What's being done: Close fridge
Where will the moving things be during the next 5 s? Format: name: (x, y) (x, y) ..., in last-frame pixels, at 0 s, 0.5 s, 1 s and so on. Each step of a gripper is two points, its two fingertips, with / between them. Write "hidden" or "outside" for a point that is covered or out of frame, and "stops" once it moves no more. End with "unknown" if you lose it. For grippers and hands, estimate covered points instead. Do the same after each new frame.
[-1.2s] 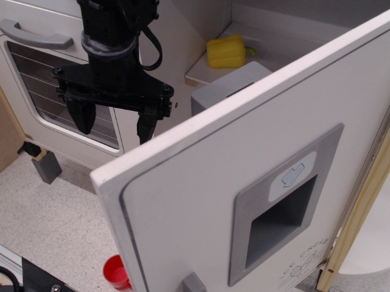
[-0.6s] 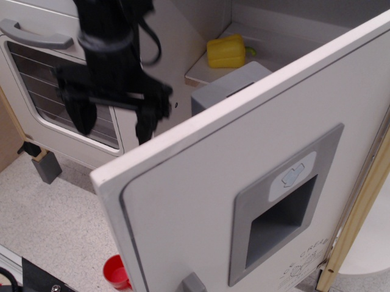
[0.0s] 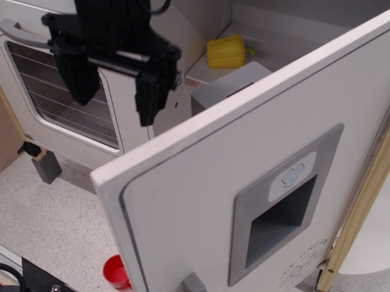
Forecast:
white toy fridge door: (253, 186) (253, 186) (253, 186) (251, 183) (242, 170) (232, 157) (226, 147) (225, 143) (224, 140) (224, 140) (224, 130)
black robot gripper: (83, 104)/(146, 126) (119, 81)/(187, 105) (155, 59)/(228, 84) (181, 40)/(258, 67) (171, 37)/(246, 65) (161, 35)/(233, 64) (151, 46)/(224, 77) (142, 79)/(218, 112) (137, 120)/(212, 149) (139, 175)/(207, 190) (135, 164)/(198, 166)

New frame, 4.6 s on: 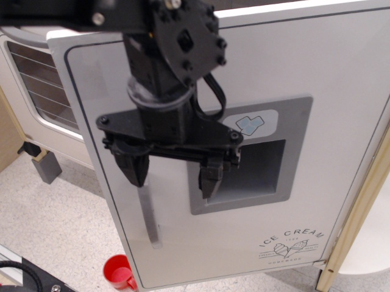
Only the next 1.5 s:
white toy fridge door: (224, 140) (226, 127) (235, 114) (249, 105)
black robot gripper: (140, 186)/(207, 198) (138, 158)/(199, 159) (149, 128)/(204, 127) (155, 104)/(208, 99)

